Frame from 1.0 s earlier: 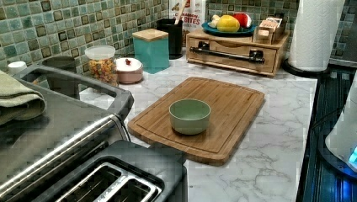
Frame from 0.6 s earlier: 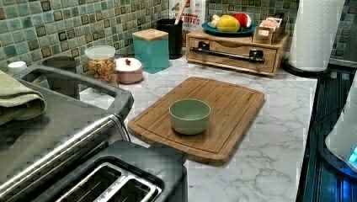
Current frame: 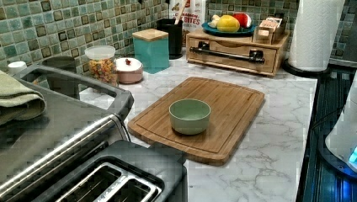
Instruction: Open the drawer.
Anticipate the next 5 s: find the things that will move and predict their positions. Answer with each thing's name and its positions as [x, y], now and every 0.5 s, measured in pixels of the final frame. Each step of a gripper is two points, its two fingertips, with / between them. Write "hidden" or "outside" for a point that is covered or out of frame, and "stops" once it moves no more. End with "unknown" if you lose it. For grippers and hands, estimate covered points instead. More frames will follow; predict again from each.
black robot gripper: [140, 3]/[167, 3] [168, 15]/[187, 11] [182, 14]/[198, 8] [193, 19]/[208, 12] [199, 32]/[213, 23] [204, 45]/[216, 35] [207, 53]/[218, 43] [205, 54]/[217, 44] [211, 63]/[222, 52] [216, 73]/[227, 61] [208, 77]/[222, 66]

